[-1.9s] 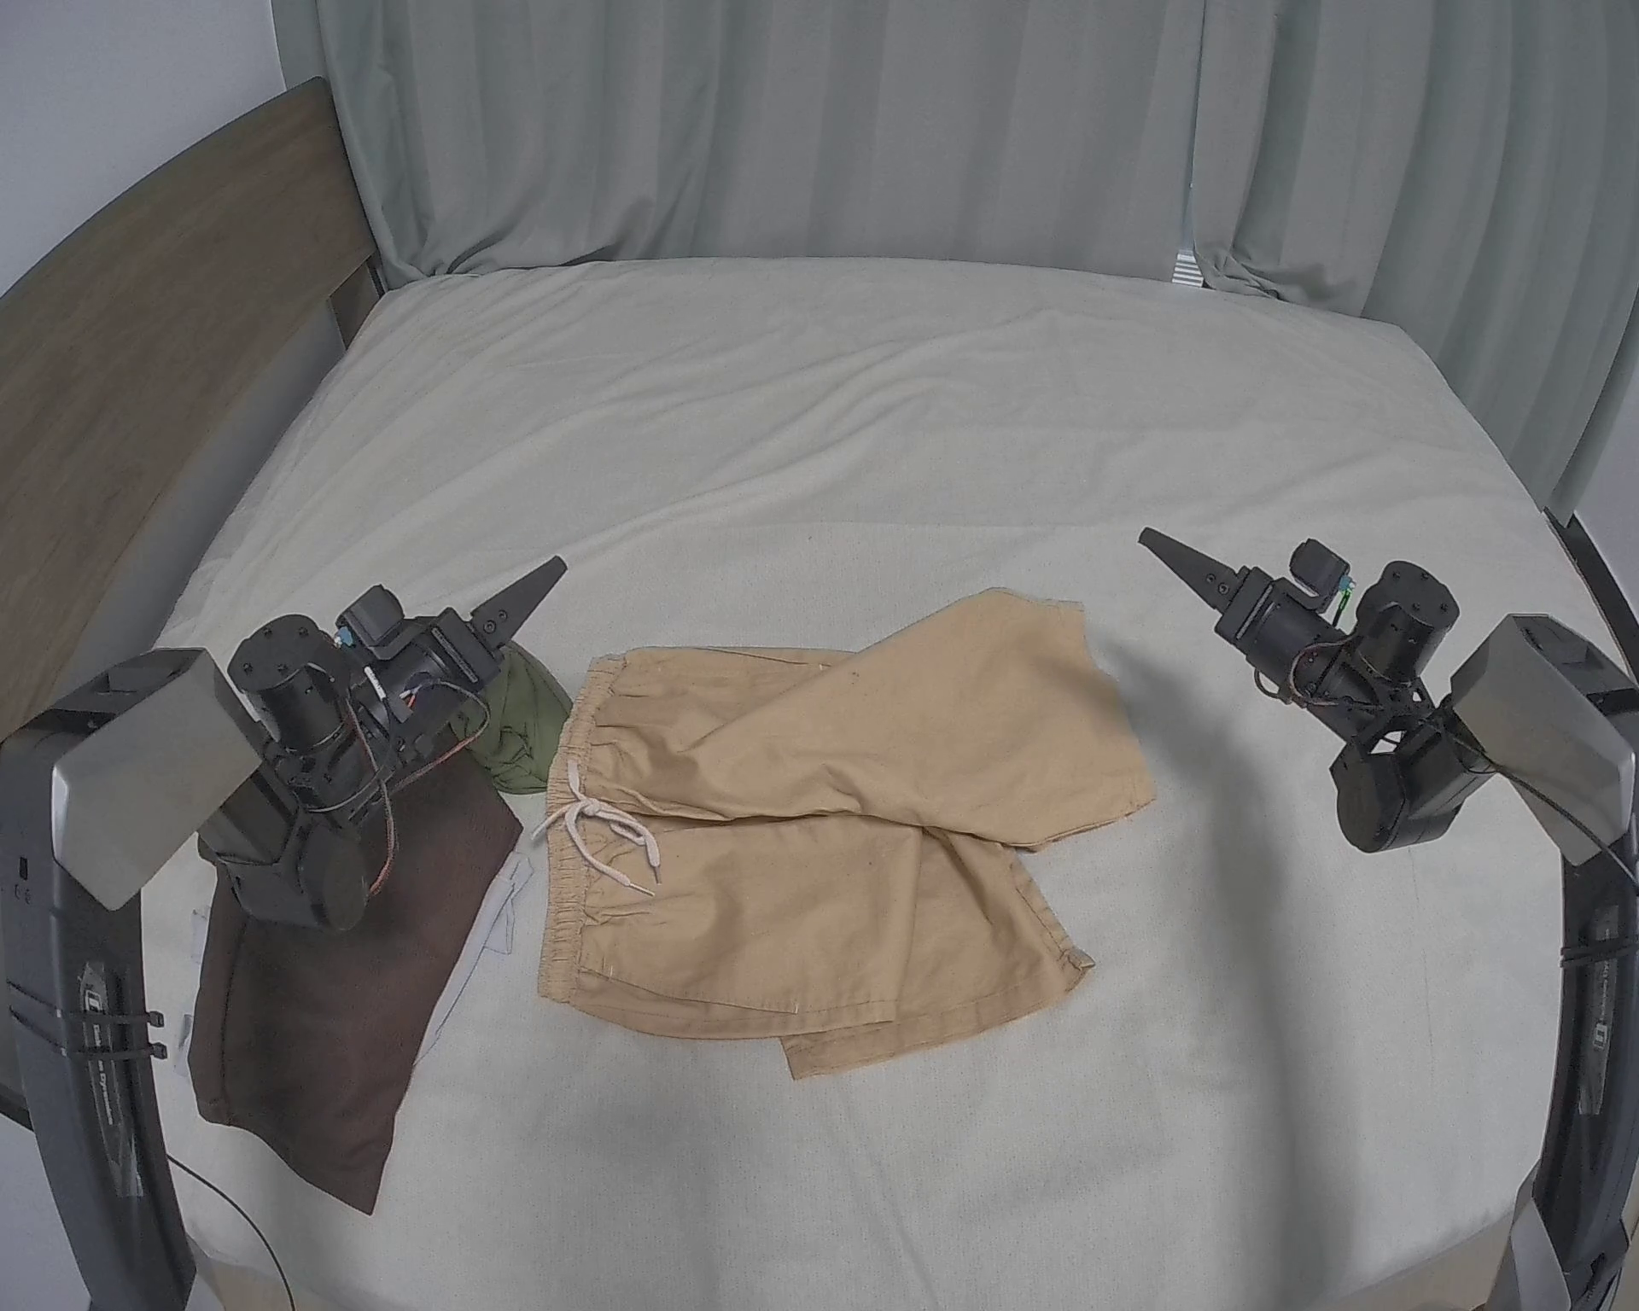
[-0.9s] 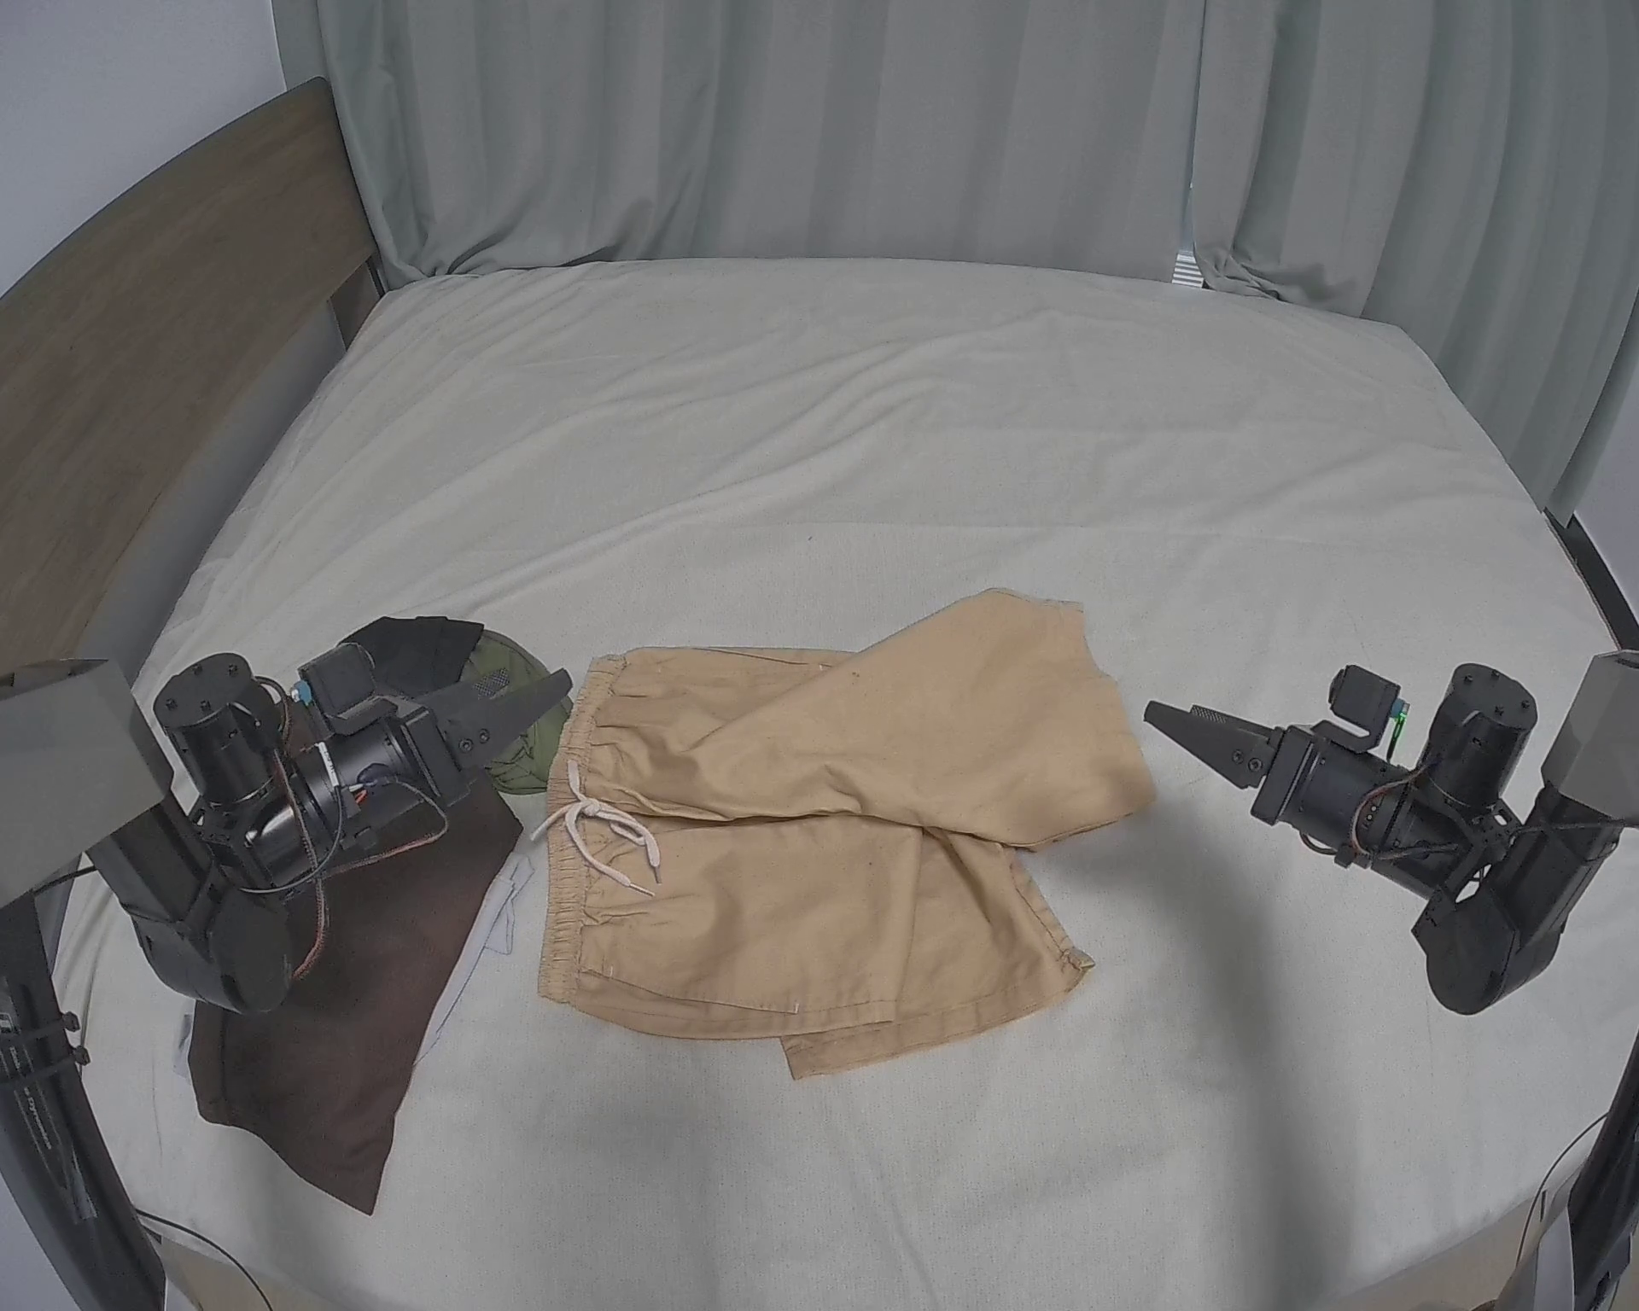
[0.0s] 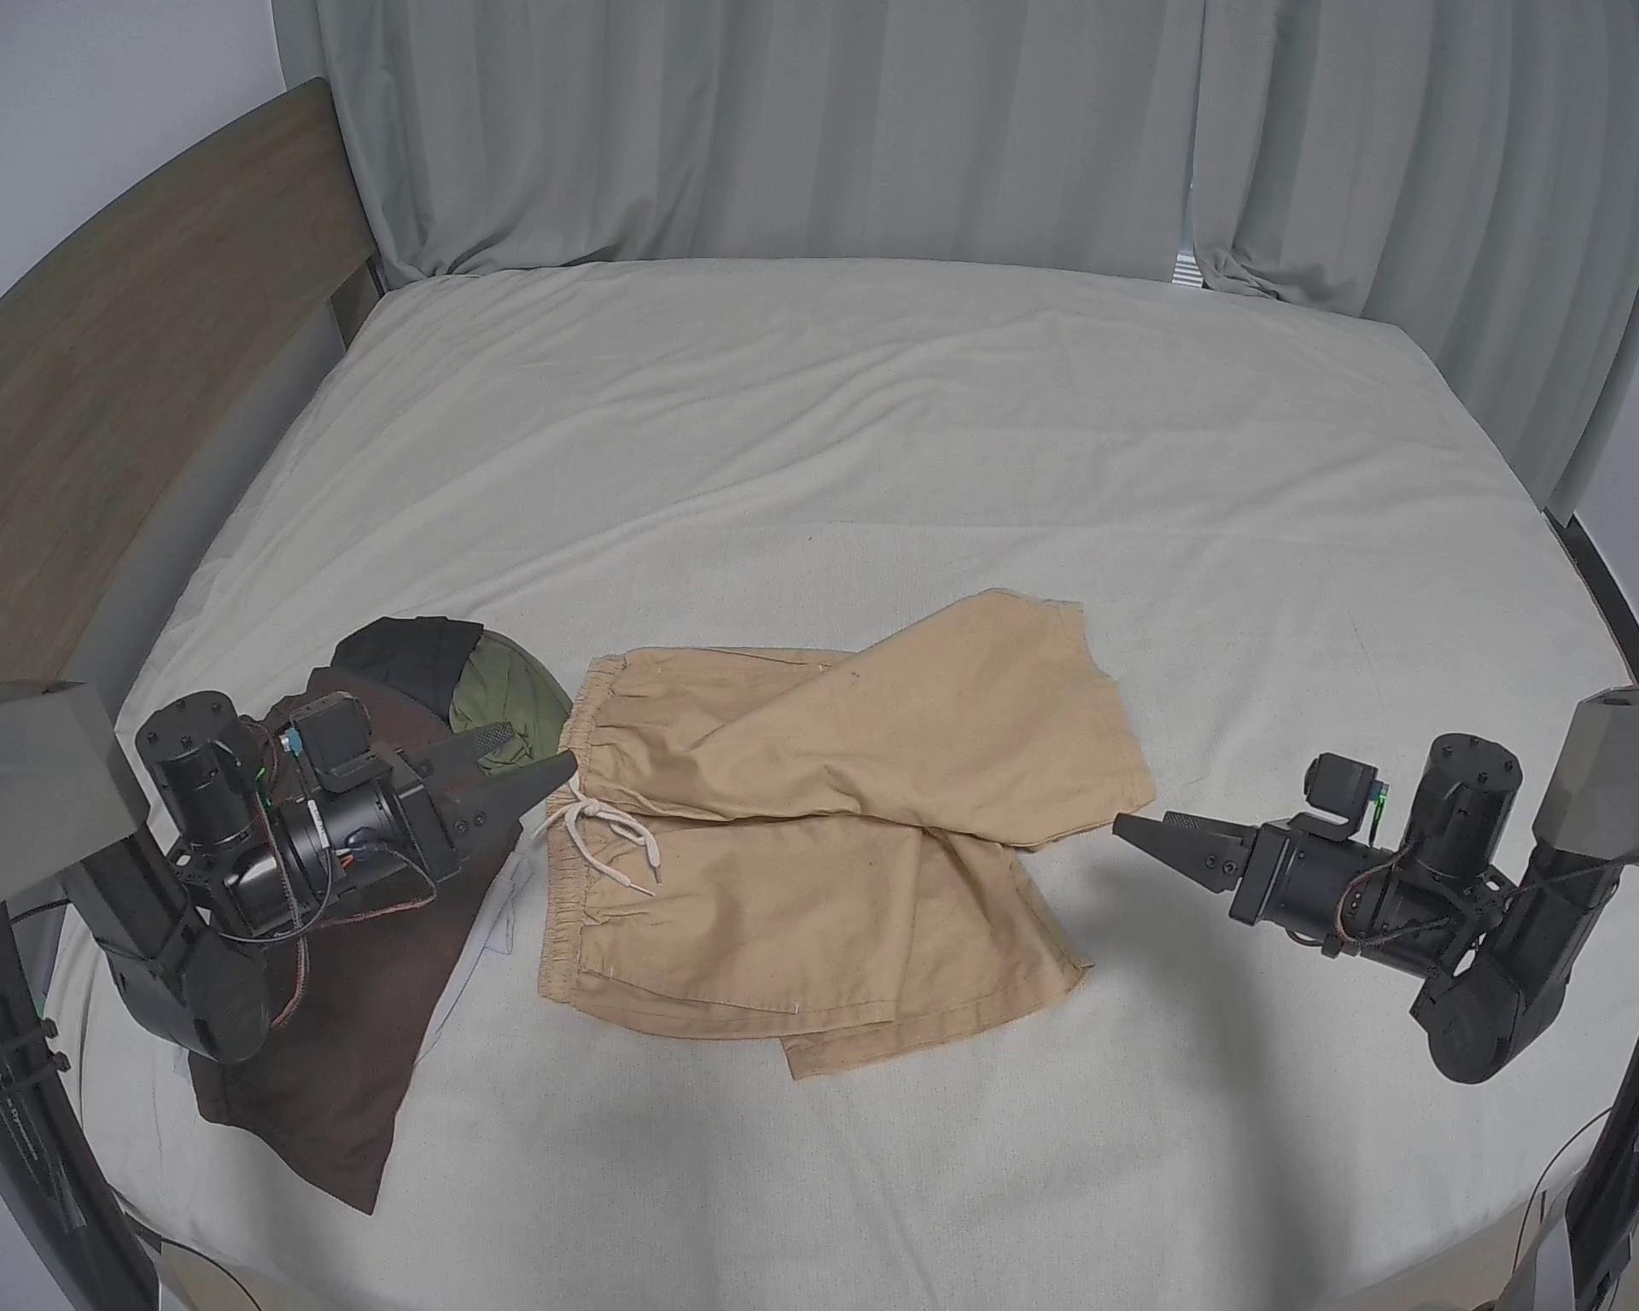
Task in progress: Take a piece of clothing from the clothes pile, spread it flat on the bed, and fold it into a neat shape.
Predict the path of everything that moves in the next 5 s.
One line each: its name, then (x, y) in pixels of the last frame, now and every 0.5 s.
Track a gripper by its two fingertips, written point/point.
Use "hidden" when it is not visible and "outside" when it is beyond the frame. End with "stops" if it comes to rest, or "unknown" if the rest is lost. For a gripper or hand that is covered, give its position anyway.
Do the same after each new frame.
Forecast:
robot's left gripper: (506, 726)/(566, 758) (508, 764)/(569, 799) (510, 780)/(571, 813) (511, 784)/(572, 817) (513, 786)/(573, 819) stops
robot's right gripper: (1123, 814)/(1172, 811) (1109, 847)/(1160, 845) (1081, 887)/(1141, 891) (1058, 932)/(1119, 939) (1034, 959)/(1096, 971) (1050, 962)/(1060, 966) (1109, 896)/(1113, 898) (1137, 838)/(1140, 840) (1140, 798)/(1144, 800) (1118, 805)/(1163, 820) (1095, 902)/(1154, 913)

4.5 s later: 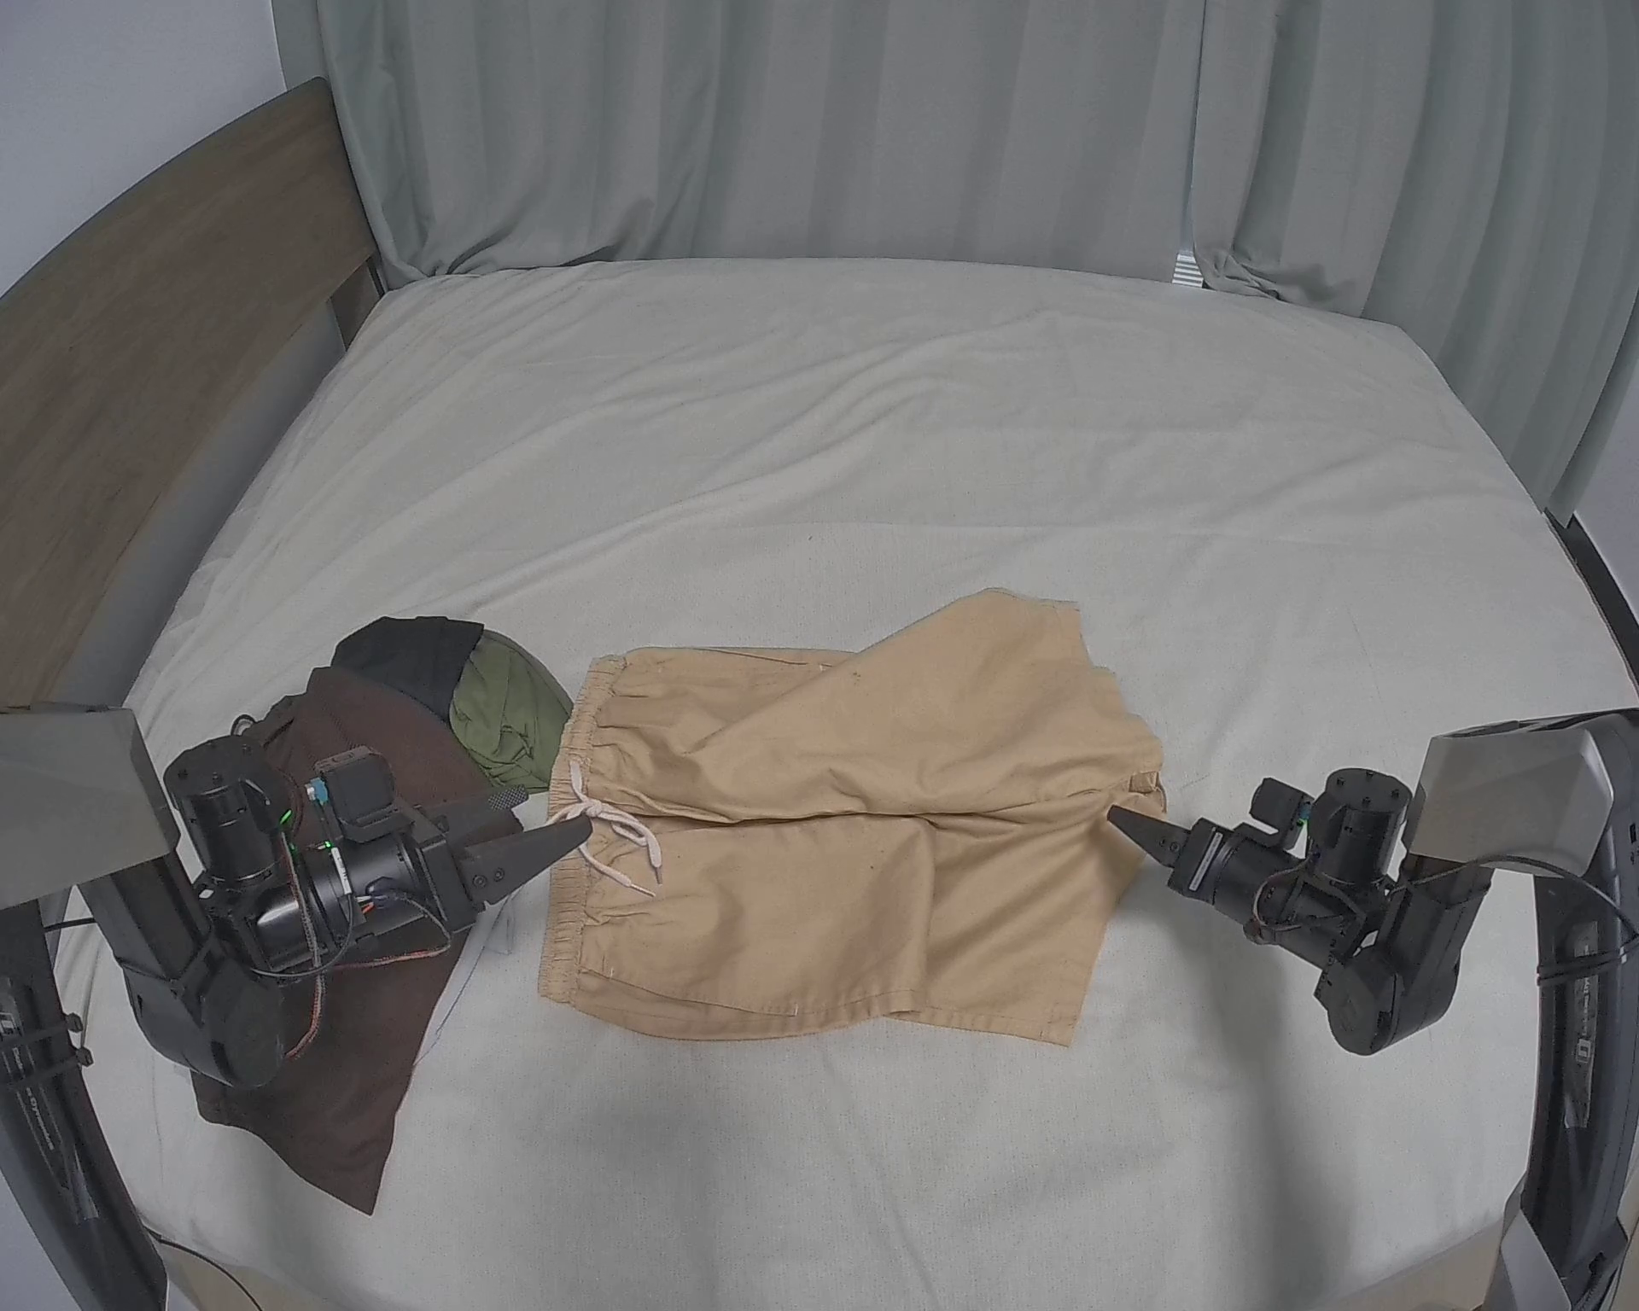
robot's left gripper: (522, 789)/(582, 823) (523, 790)/(583, 824) (522, 789)/(582, 823) (523, 790)/(584, 824) (526, 794)/(586, 827) (529, 817)/(589, 849) (532, 879)/(588, 899) (533, 931)/(587, 942) (531, 959)/(585, 966) (549, 966)/(605, 970) (584, 969)/(588, 969)
robot's right gripper: (1118, 805)/(1163, 820) (1095, 902)/(1154, 913) (1049, 983)/(1112, 989) (1016, 1012)/(1080, 1017) (1035, 1016)/(1059, 1019) (1050, 1016)/(1054, 1016) (1054, 1011)/(1058, 1011) stops

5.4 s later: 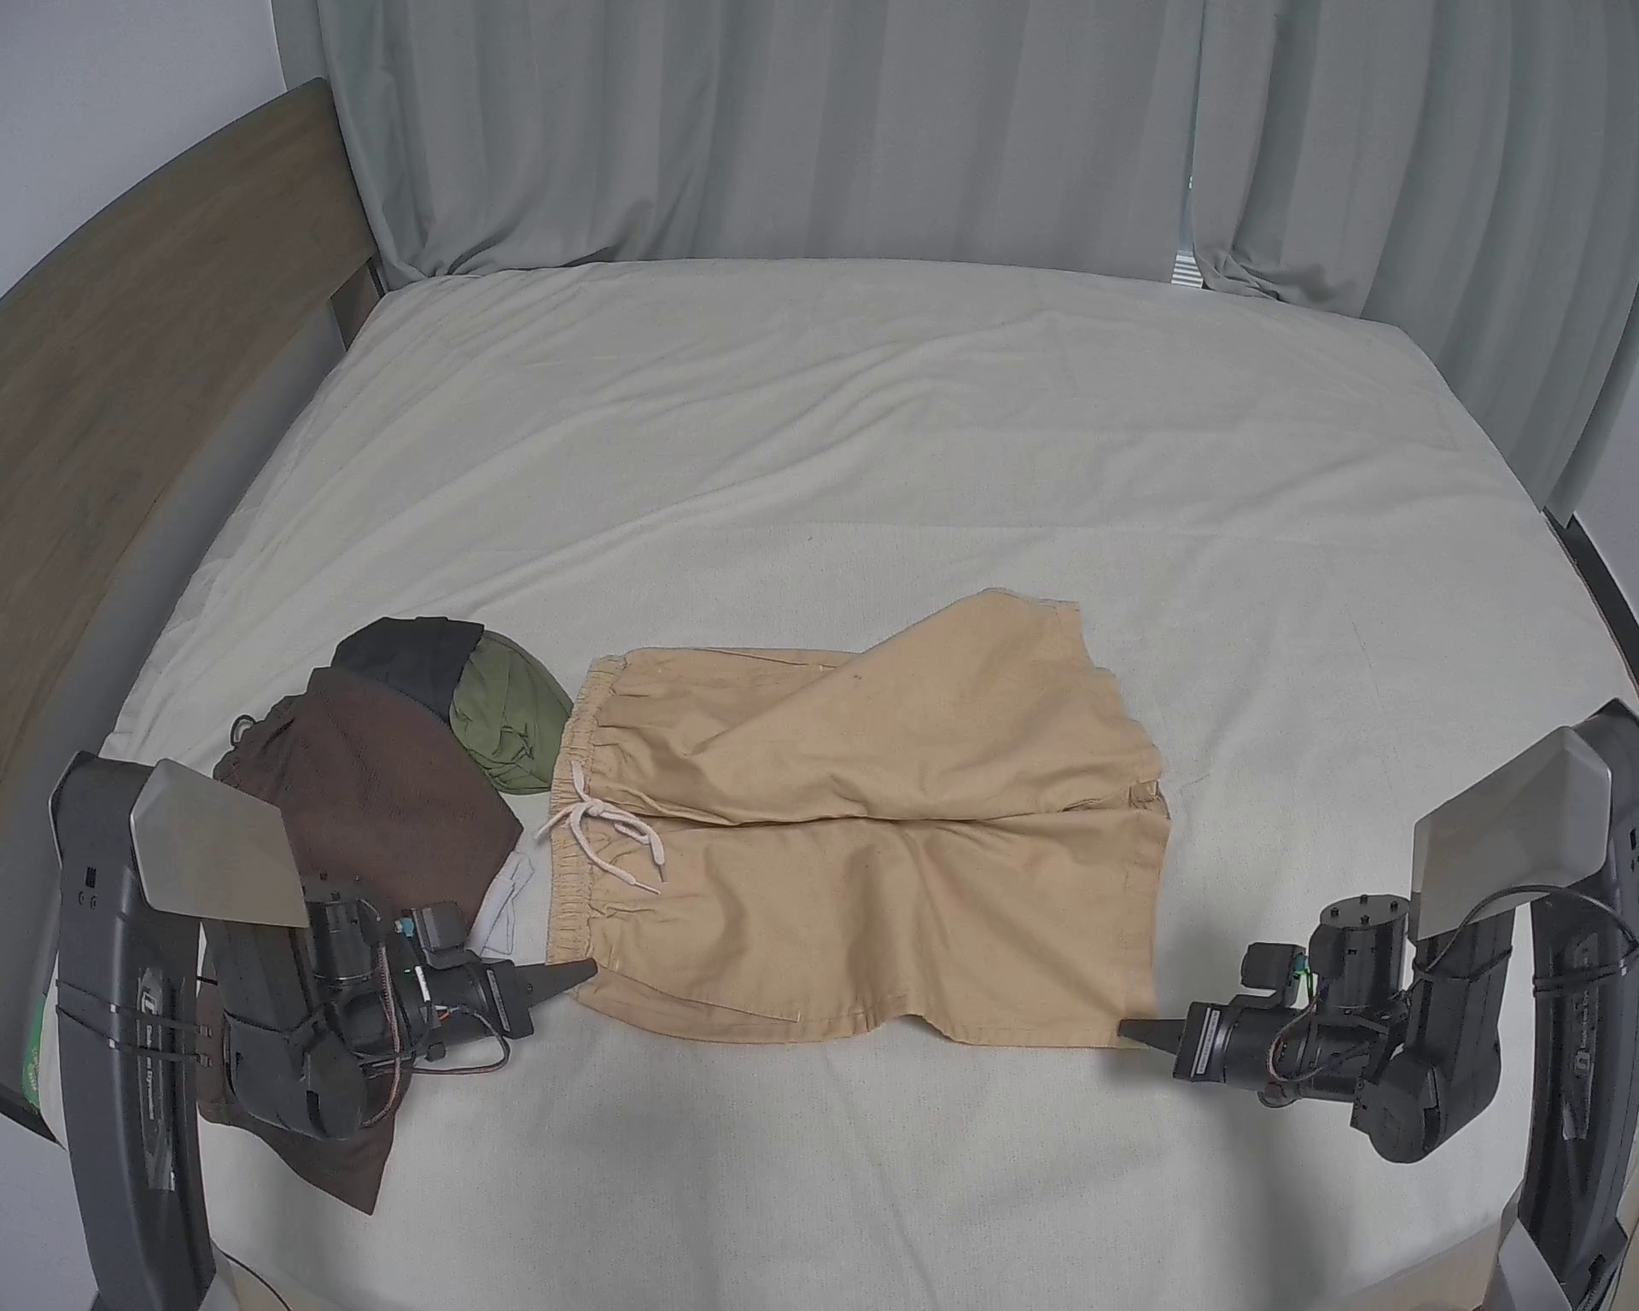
tan drawstring shorts: (866, 830) (873, 860) (880, 890) (881, 900) (881, 903) (881, 904) (881, 904) (880, 906) (878, 915) (875, 925) (873, 931)
robot's left gripper: (587, 963)/(591, 964) (561, 985)/(565, 986) (561, 1058)/(566, 1060) (556, 1077)/(561, 1079) (534, 1074)/(593, 1099) (540, 1072)/(601, 1097) (561, 1084)/(566, 1086) (561, 1084)/(566, 1086) (549, 1096)/(554, 1098) (547, 1143)/(552, 1146) (550, 1135)/(555, 1137)
robot's right gripper: (1125, 1021)/(1128, 1021) (1152, 1046)/(1156, 1046) (1191, 1079)/(1195, 1078) (1193, 1090)/(1197, 1090) (1162, 1098)/(1222, 1087) (1160, 1099)/(1223, 1086) (1155, 1100)/(1218, 1087) (1165, 1099)/(1190, 1094) (1181, 1110)/(1185, 1109) (1184, 1120)/(1188, 1119) (1185, 1094)/(1189, 1092)

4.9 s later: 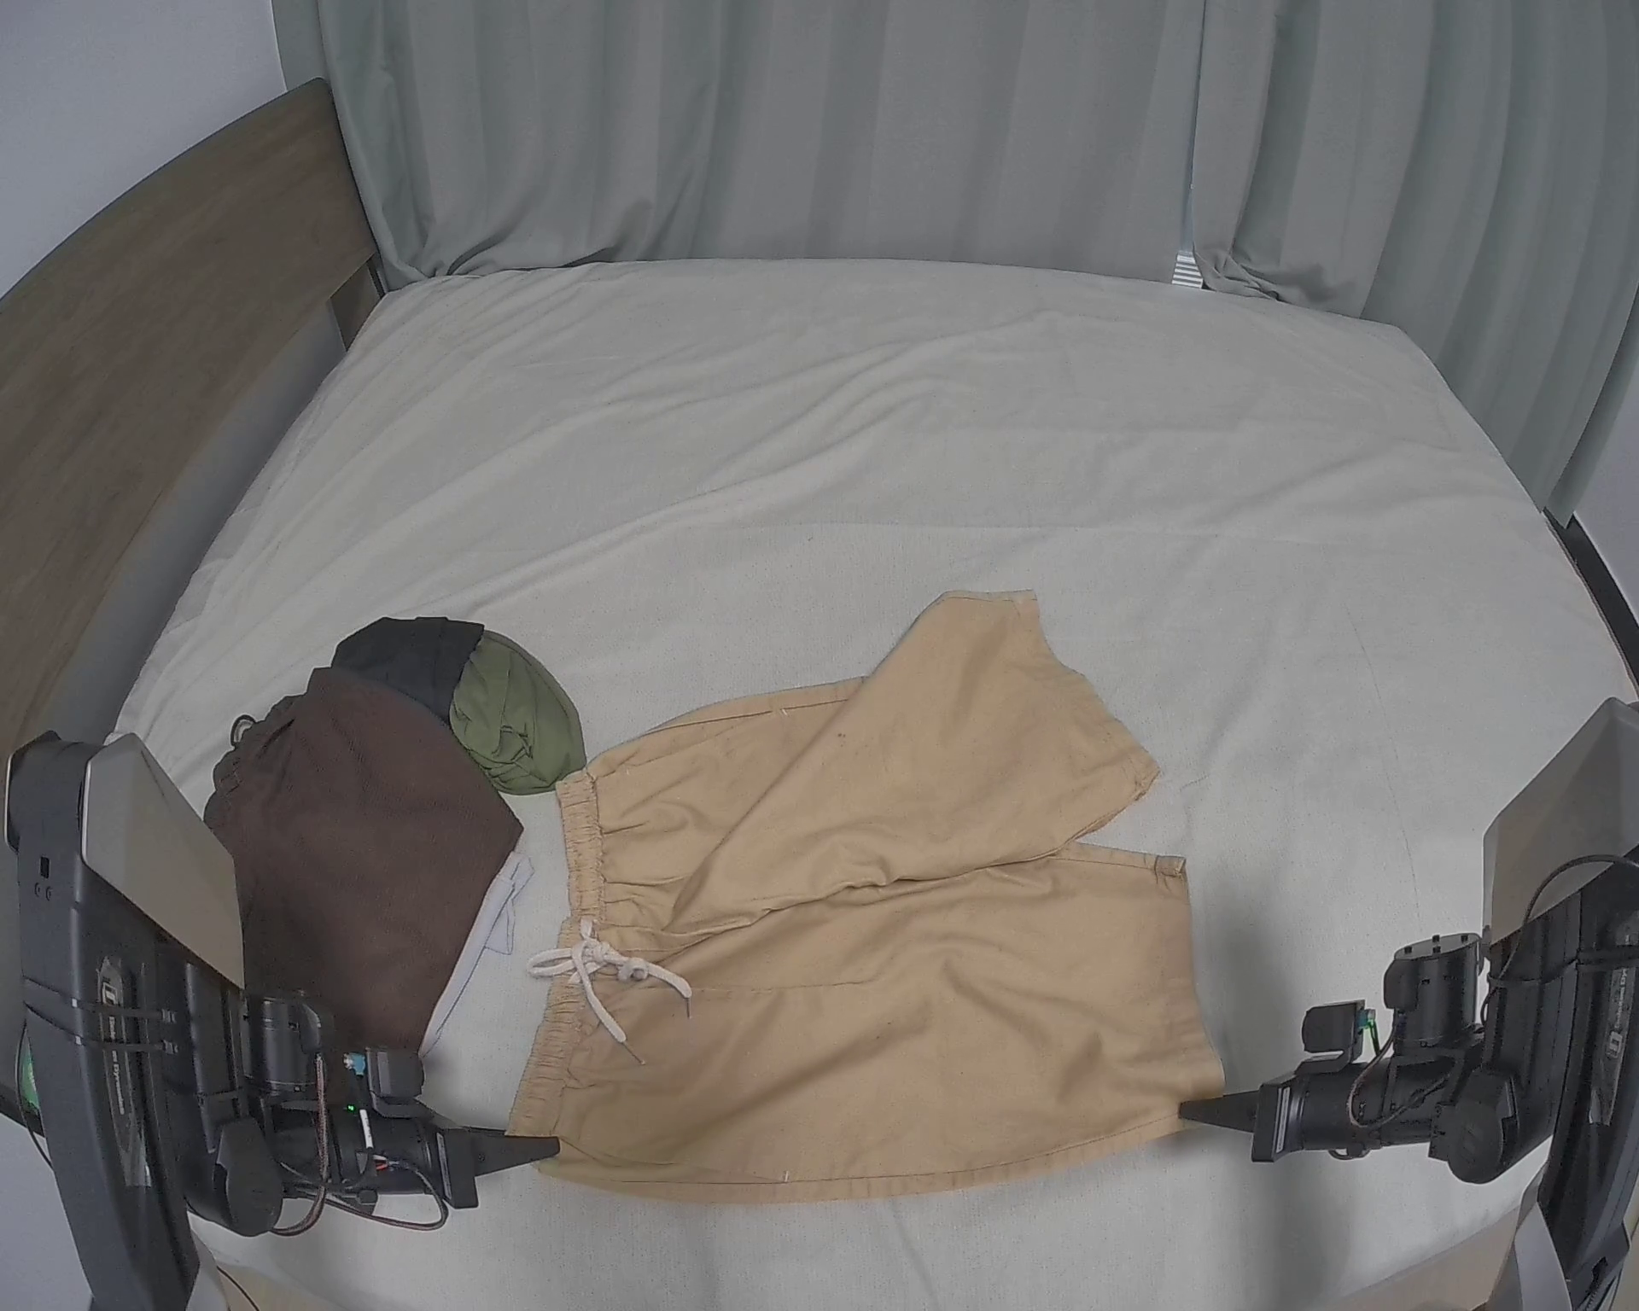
tan drawstring shorts: (873, 932) (874, 927) (875, 923) (876, 919) (876, 927) (876, 912) (880, 876) (885, 852) (888, 837) (891, 822) (900, 807)
robot's left gripper: (548, 1143)/(553, 1145) (560, 1095)/(565, 1096) (565, 1071)/(570, 1073) (565, 1075)/(570, 1077) (565, 1099)/(569, 1101) (565, 1050)/(569, 1051) (555, 986)/(559, 986) (541, 932)/(544, 930) (531, 905)/(535, 904) stops
robot's right gripper: (1186, 1107)/(1190, 1106) (1191, 1062)/(1195, 1061) (1197, 1043)/(1200, 1042) (1198, 1047)/(1201, 1045) (1187, 1084)/(1191, 1082) (1202, 1028)/(1206, 1026) (1220, 906)/(1222, 905) (1245, 844)/(1247, 843) (1269, 803)/(1271, 802) (1294, 773)/(1296, 772) (1288, 711)/(1289, 710)

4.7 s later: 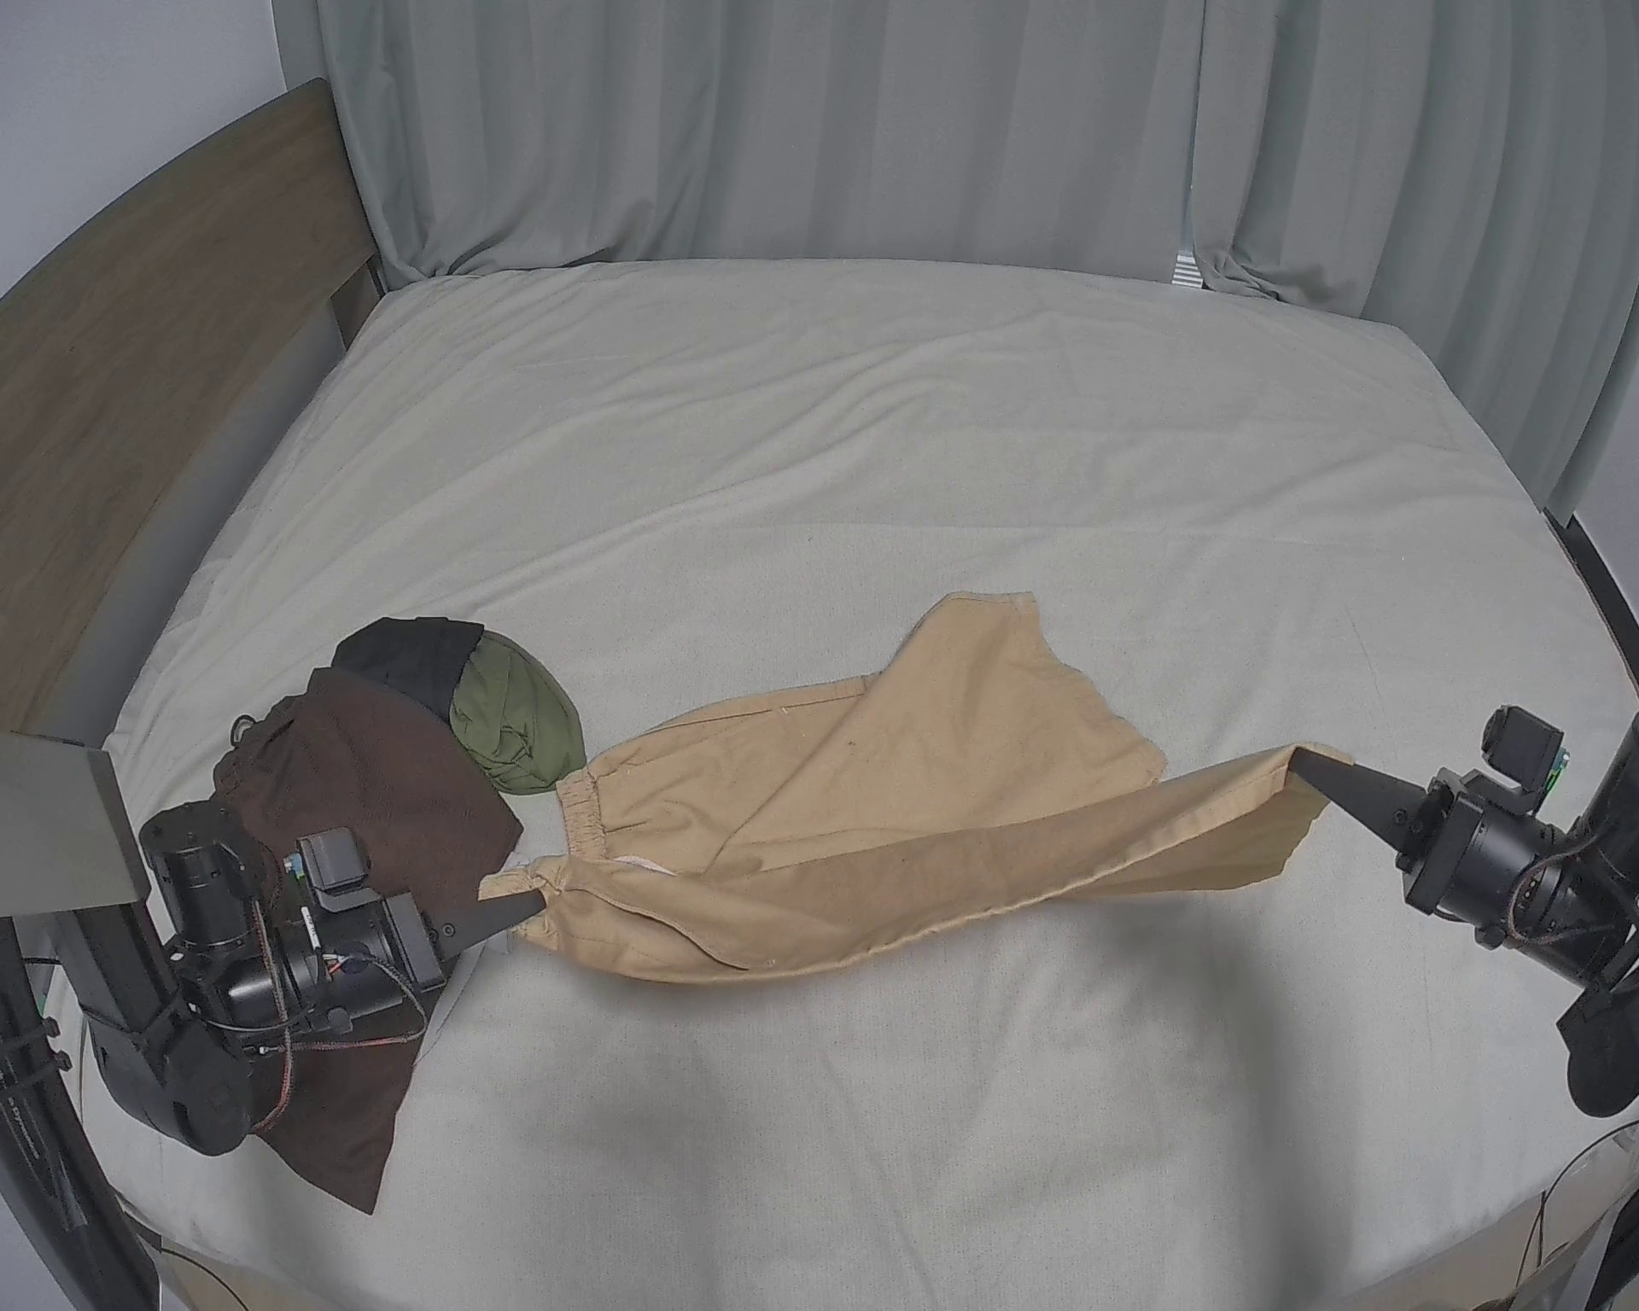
tan drawstring shorts: (894, 814) (905, 801) (909, 789) (904, 779) (898, 774) (890, 777) (882, 778) (876, 780) (870, 782) stops
robot's left gripper: (531, 899)/(535, 898) (533, 870)/(537, 867) (543, 842)/(546, 839) (541, 828)/(545, 824) (541, 818)/(545, 814) (548, 813)/(551, 809) (557, 797)/(560, 792) (533, 806)/(573, 751) (527, 802)/(566, 746) (521, 793)/(568, 748) (508, 797)/(576, 790)
robot's right gripper: (1301, 752)/(1303, 751) (1254, 671)/(1256, 671) (1208, 616)/(1210, 617) (1189, 565)/(1191, 566) (1165, 562)/(1167, 564) (1134, 570)/(1136, 571) (1115, 582)/(1117, 583) (1095, 554)/(1135, 575) (1108, 628)/(1149, 648) (1099, 732)/(1141, 747) (1085, 797)/(1130, 810)

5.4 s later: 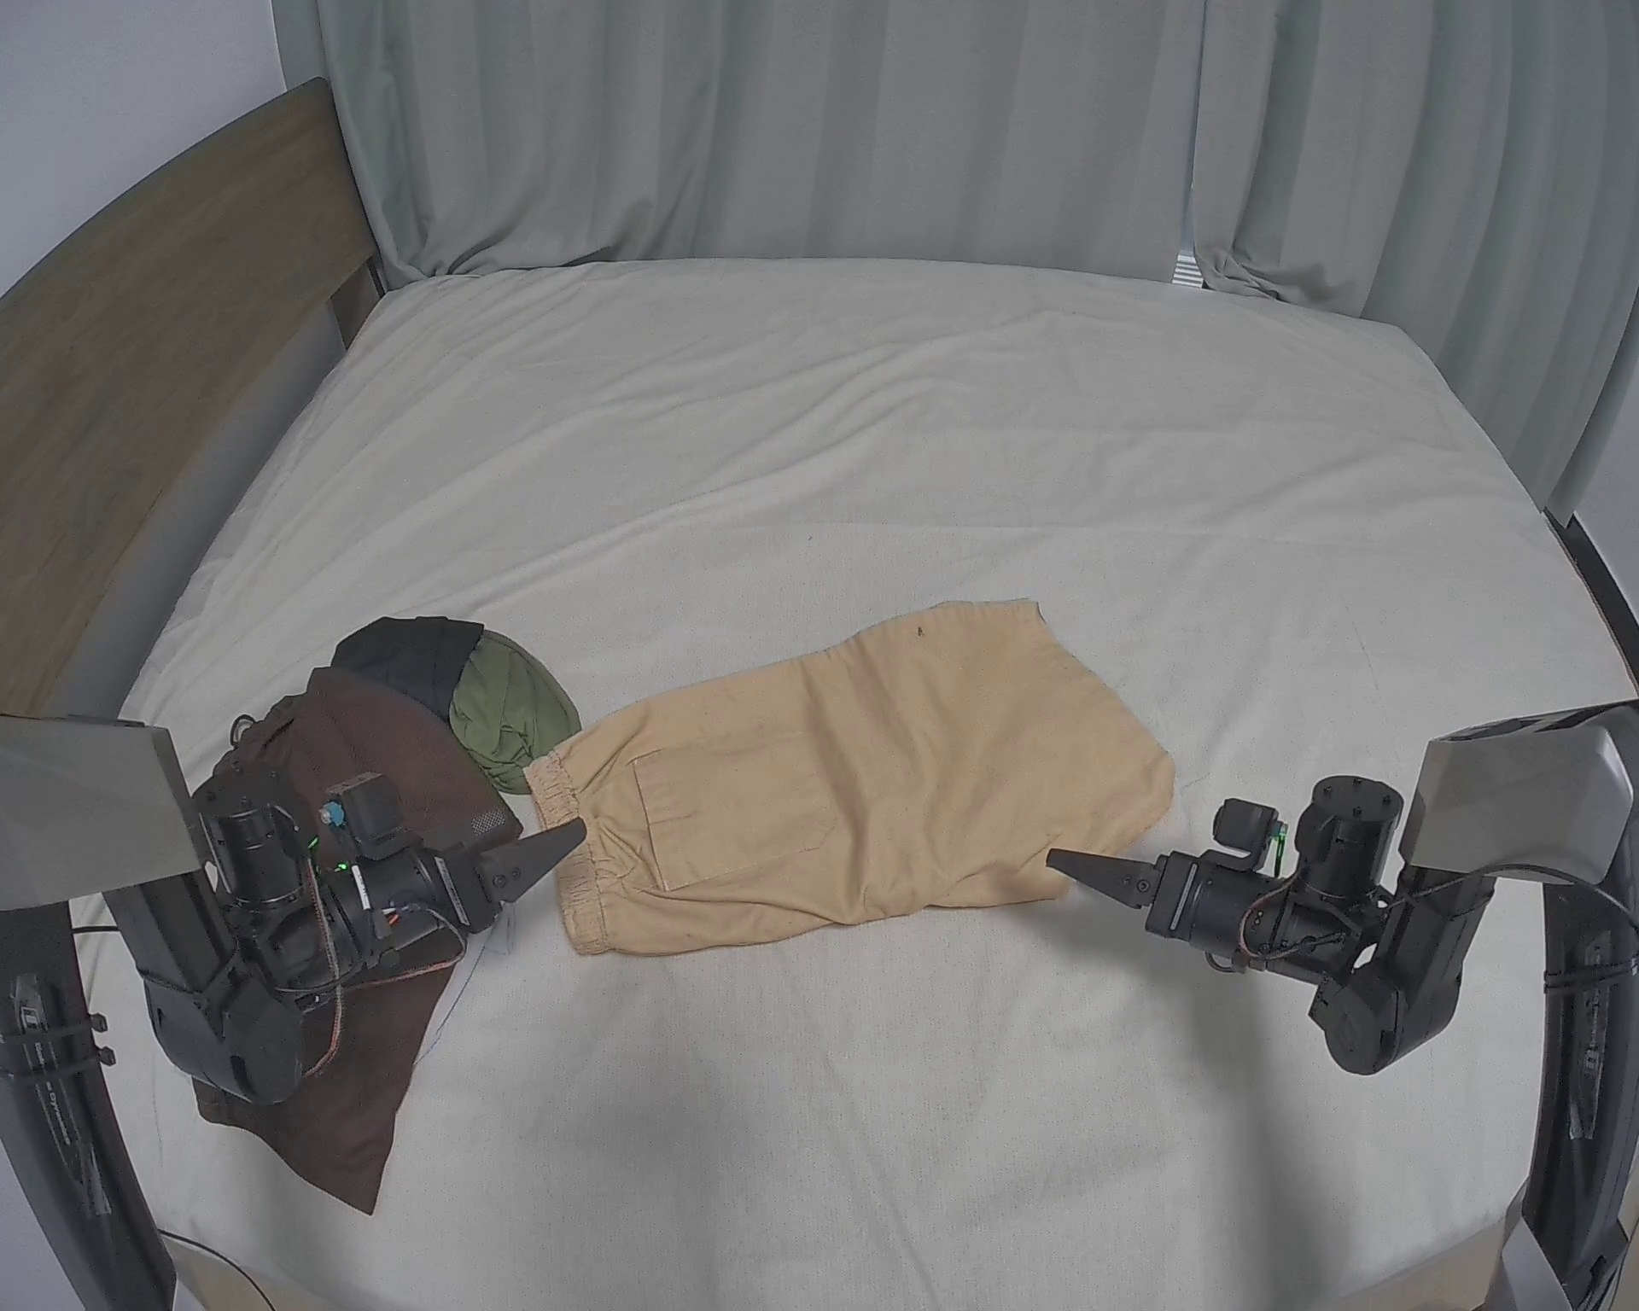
tan drawstring shorts: (863, 786) (863, 786) (863, 786) (863, 786) (867, 794) (878, 813) (896, 840) (930, 886) stops
robot's left gripper: (502, 811)/(578, 825) (499, 815)/(575, 829) (499, 814)/(574, 827) (498, 814)/(574, 826) (498, 815)/(572, 826) (497, 816)/(570, 822) (492, 813)/(563, 815) (493, 816)/(563, 818) (514, 832)/(578, 836) (528, 847)/(585, 860) (548, 881)/(603, 905)
robot's right gripper: (1056, 849)/(1104, 861) (1043, 866)/(1098, 883) (984, 851)/(1041, 879) (949, 830)/(1008, 860) (976, 857)/(980, 859) (985, 871)/(989, 873) (1034, 916)/(1038, 918) (1081, 974)/(1086, 975) (1075, 978)/(1093, 982) (1031, 1071)/(1110, 1067) (1041, 1043)/(1104, 1020)

